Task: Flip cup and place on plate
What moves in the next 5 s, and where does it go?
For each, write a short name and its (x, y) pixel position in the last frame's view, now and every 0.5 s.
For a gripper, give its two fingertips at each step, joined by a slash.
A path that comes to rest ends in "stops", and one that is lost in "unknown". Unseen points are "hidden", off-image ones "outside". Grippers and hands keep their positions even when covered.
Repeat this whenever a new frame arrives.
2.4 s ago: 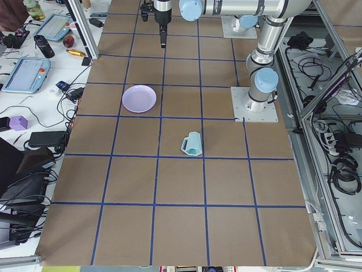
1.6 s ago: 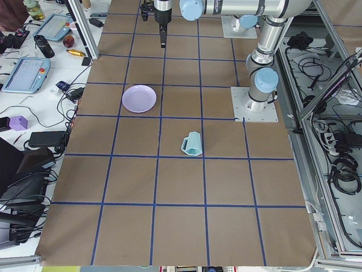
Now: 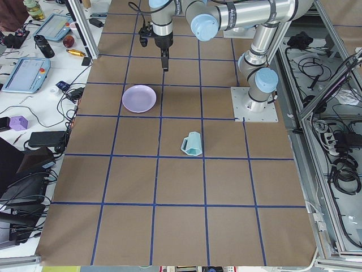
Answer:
light teal faceted cup: (192, 144) (192, 144) hidden hidden hidden (192, 144) (192, 143) (192, 141) (187, 132) (178, 117) (168, 103)
black robot gripper: (166, 71)/(166, 68) (172, 101)/(171, 97) (178, 121)/(177, 118) (185, 135)/(184, 132) (190, 143)/(189, 142) (193, 138)/(193, 144) (195, 136)/(194, 143) (196, 135)/(194, 140) (191, 127)/(189, 131) (181, 114)/(179, 116) (171, 101)/(169, 103)

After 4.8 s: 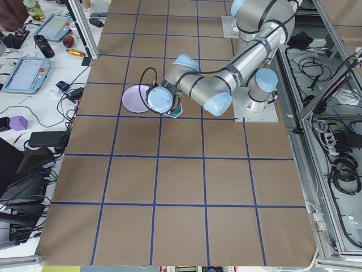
light teal faceted cup: (173, 108) (161, 96) (148, 84) (142, 84) (139, 88) (138, 90) (138, 92) stops
black robot gripper: (176, 106)/(173, 108) (165, 93)/(162, 95) (154, 80)/(151, 83) (147, 80)/(145, 83) (144, 83)/(141, 86) (143, 86)/(140, 89) (142, 88)/(139, 91) (145, 82)/(141, 87) (151, 70)/(146, 78) (158, 58)/(152, 68) (164, 48)/(162, 53)

